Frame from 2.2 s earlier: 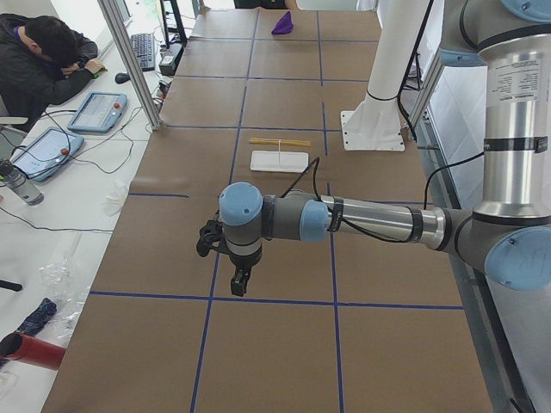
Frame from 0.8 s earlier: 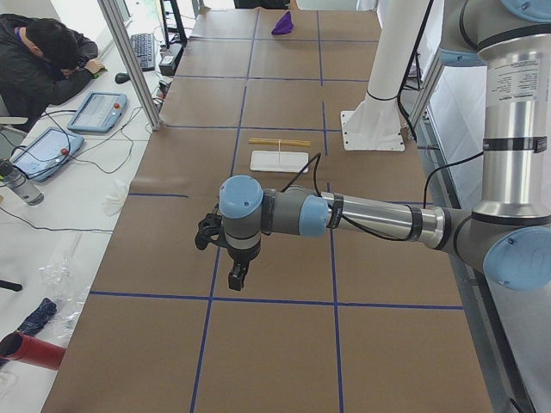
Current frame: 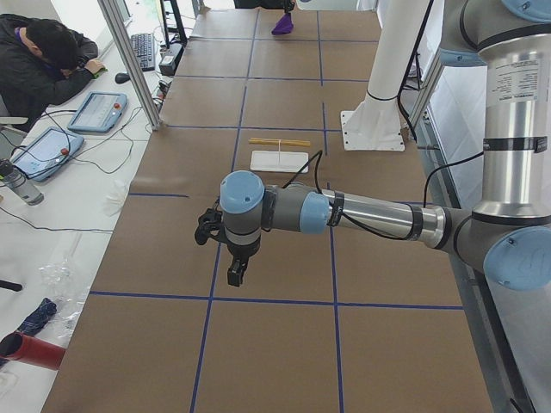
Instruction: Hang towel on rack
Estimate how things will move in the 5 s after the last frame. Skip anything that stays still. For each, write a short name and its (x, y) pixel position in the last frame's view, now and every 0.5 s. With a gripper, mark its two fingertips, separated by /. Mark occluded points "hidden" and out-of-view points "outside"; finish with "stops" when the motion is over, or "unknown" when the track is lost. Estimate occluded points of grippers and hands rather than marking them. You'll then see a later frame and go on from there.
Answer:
purple towel: (283, 25) (271, 29) (259, 33) (248, 47) (252, 63) (261, 80) hidden hidden hidden hidden hidden
left gripper: (233, 286)/(237, 281) (217, 268)/(221, 264) (201, 251)/(206, 247) (186, 225)/(191, 221) (203, 187)/(207, 183) (231, 145)/(234, 142) (246, 124)/(249, 120) (252, 116)/(255, 113) (256, 112)/(259, 108) (256, 112)/(260, 108) (259, 116)/(263, 112)
right gripper: (287, 11)/(290, 12) (274, 13)/(277, 14) (260, 14)/(263, 15) (250, 26)/(252, 27) (253, 43)/(255, 44) (260, 61)/(263, 62) (265, 70)/(268, 70) (268, 71)/(270, 72) (270, 72)/(273, 73) (271, 73)/(274, 74) (271, 73)/(279, 75)

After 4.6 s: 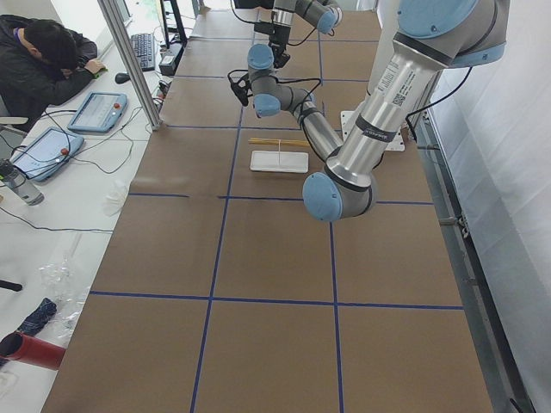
purple towel: hidden (268, 127) (268, 134) (268, 145) hidden hidden hidden (270, 151) stops
left gripper: (257, 112)/(260, 108) (260, 117)/(263, 114) (260, 131)/(264, 127) (259, 151)/(263, 146) (260, 164)/(263, 159) (260, 176)/(263, 170) (261, 188)/(263, 181) (236, 237)/(240, 230) (230, 272)/(234, 265) (235, 294)/(239, 287) (239, 308)/(243, 301)
right gripper: (271, 73)/(274, 74) (271, 73)/(280, 75) (265, 63)/(277, 69) (256, 50)/(268, 58) (254, 40)/(266, 48) (254, 31)/(265, 39) (255, 22)/(264, 30) outside outside outside outside

